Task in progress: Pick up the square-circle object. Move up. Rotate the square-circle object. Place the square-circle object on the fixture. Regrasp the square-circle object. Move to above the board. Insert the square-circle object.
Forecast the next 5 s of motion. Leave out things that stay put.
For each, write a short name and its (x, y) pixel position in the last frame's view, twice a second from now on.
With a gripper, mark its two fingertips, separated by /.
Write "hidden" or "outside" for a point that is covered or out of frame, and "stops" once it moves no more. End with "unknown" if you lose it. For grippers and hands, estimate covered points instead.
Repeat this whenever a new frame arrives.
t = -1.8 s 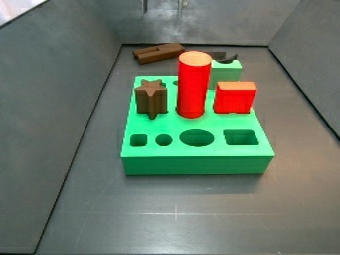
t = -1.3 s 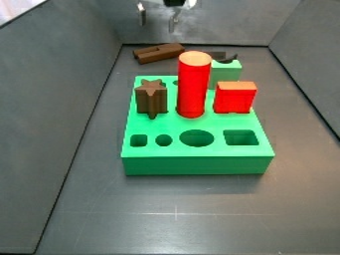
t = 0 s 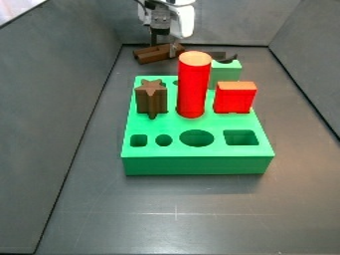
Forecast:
brown square-circle object: (159, 53) (159, 53) (159, 54) (158, 52) (154, 44) (150, 37) (147, 30) (147, 30) (146, 29) (148, 29) (150, 29)
gripper: (172, 56)/(155, 47) (168, 59)/(159, 53) (166, 58)/(159, 54) (167, 58)/(159, 54) (167, 49)/(160, 45) (162, 42)/(154, 38) (157, 33)/(149, 30) (155, 35)/(151, 31) (152, 36)/(154, 31) (150, 35)/(156, 31) (148, 35)/(158, 31)

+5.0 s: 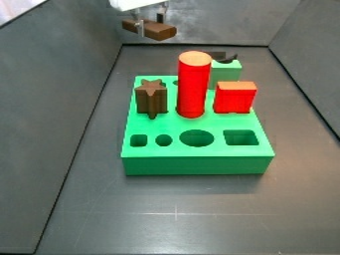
brown square-circle object: (150, 29) (151, 29) (151, 29) (150, 30) (150, 44) (151, 57) (151, 61) stops
gripper: (148, 35)/(158, 31) (147, 34)/(159, 32) (146, 34)/(160, 33) (146, 35)/(159, 35) (146, 50)/(159, 50) (147, 61)/(159, 61) (140, 63)/(168, 63) (139, 48)/(168, 47) (138, 33)/(169, 31) (138, 38)/(166, 33) (141, 40)/(163, 32)

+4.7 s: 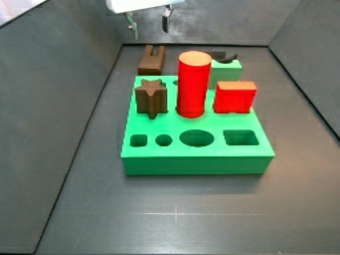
gripper: (139, 39)/(165, 33) (143, 41)/(162, 32) (148, 42)/(157, 31) (153, 42)/(152, 31) (158, 41)/(147, 31) (163, 40)/(143, 32) (166, 38)/(140, 34) (168, 36)/(138, 36) (167, 41)/(137, 41) (166, 54)/(138, 54) (166, 64)/(139, 63)

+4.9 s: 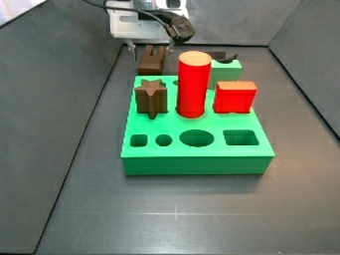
brown square-circle object: (151, 61) (151, 61) (150, 46) (149, 34) (149, 19) (149, 5) (158, 2) (177, 4) (190, 4) (202, 4) (214, 4)
gripper: (166, 62)/(139, 62) (160, 65)/(147, 64) (159, 51)/(146, 51) (160, 40)/(147, 40) (160, 23)/(146, 23) (159, 4)/(144, 4) (170, 3)/(155, 4) (187, 7)/(171, 8) (203, 9)/(187, 11) (217, 7)/(200, 9) (225, 7)/(209, 8)

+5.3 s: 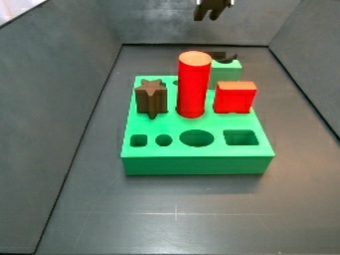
brown square-circle object: (212, 5) (212, 21) (214, 47) (214, 48) (216, 58) stops
gripper: (225, 7)/(208, 7) (221, 31)/(205, 31) (220, 53)/(206, 52) (220, 54)/(206, 53) (233, 47)/(199, 46) (239, 20)/(203, 21) (229, 12)/(191, 12) (209, 11)/(172, 12) (185, 42)/(149, 39) (181, 58)/(150, 49) (178, 61)/(156, 45)

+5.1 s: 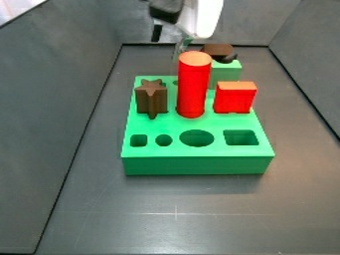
green arch peg: (225, 75) (225, 75) (225, 75) (225, 75) (225, 75) (227, 75) (231, 75) (233, 75) stops
gripper: (177, 61)/(157, 44) (173, 63)/(164, 40) (170, 64)/(168, 37) (181, 63)/(181, 36) (196, 64)/(195, 36) (208, 64)/(207, 36) (215, 64)/(213, 37) (218, 64)/(216, 36) stops

